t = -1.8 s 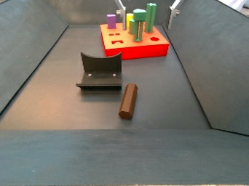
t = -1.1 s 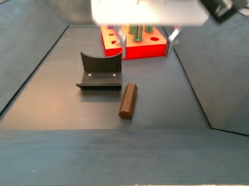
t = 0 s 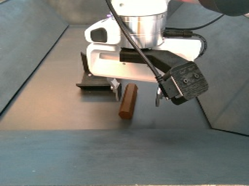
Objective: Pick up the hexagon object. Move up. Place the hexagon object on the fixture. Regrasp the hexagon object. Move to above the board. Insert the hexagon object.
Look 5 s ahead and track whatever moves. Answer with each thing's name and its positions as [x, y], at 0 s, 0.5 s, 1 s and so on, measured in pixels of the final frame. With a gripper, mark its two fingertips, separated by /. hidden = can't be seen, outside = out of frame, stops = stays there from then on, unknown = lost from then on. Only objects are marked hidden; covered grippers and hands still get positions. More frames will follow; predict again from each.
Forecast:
brown hexagonal peg: [128, 101] [128, 101] [140, 101] [143, 100] [144, 98] [145, 92] [146, 79] [149, 61] [153, 40] [137, 27] [124, 19]
gripper: [121, 98]/[154, 103] [114, 110]/[146, 115] [130, 107]/[149, 110] [134, 106]/[148, 108] [136, 106]/[150, 108] [137, 97]/[151, 99] [137, 86]/[153, 89] [138, 71]/[155, 73] [141, 49]/[160, 52] [129, 35]/[145, 36] [116, 26]/[130, 26]

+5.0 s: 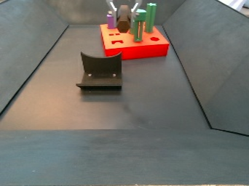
brown hexagonal peg: [124, 19] [114, 17] [104, 15] [100, 24] [101, 41] [101, 56] [100, 66] stops
gripper: [116, 26]/[130, 26] [104, 22]/[118, 23] [95, 24]/[111, 25] [91, 24]/[107, 24] [95, 46]/[109, 46] [96, 65]/[108, 64] [89, 74]/[112, 74] [83, 62]/[113, 62] [79, 41]/[112, 42] [79, 14]/[112, 13] [82, 6]/[114, 4]

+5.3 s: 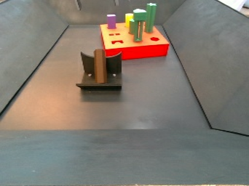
brown hexagonal peg: [100, 66] [100, 66] [100, 66] [100, 66] [100, 66] [100, 66] [100, 66] [100, 60] [100, 45] [95, 18] [89, 2]
gripper: [81, 8]/[114, 4] [81, 9]/[114, 5] [81, 7]/[115, 5] [81, 5]/[116, 3] [82, 10]/[117, 7] [87, 36]/[118, 33] [89, 55]/[117, 53] [94, 63]/[111, 61] [94, 43]/[107, 42] [88, 13]/[103, 13] outside

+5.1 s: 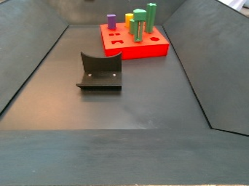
brown hexagonal peg: [88, 0] hidden hidden hidden hidden hidden hidden [148, 1] [151, 6] [155, 11] [157, 18]
gripper: outside outside outside outside outside outside outside outside outside [152, 2]/[163, 2] [151, 17]/[161, 17]

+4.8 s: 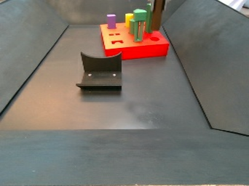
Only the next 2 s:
brown hexagonal peg: [157, 14] [156, 23] [158, 24] [153, 29] [155, 32]
gripper: [152, 10]/[162, 10] [150, 21]/[160, 21] [153, 21]/[163, 20] [148, 25]/[158, 25] [150, 29]/[160, 29]

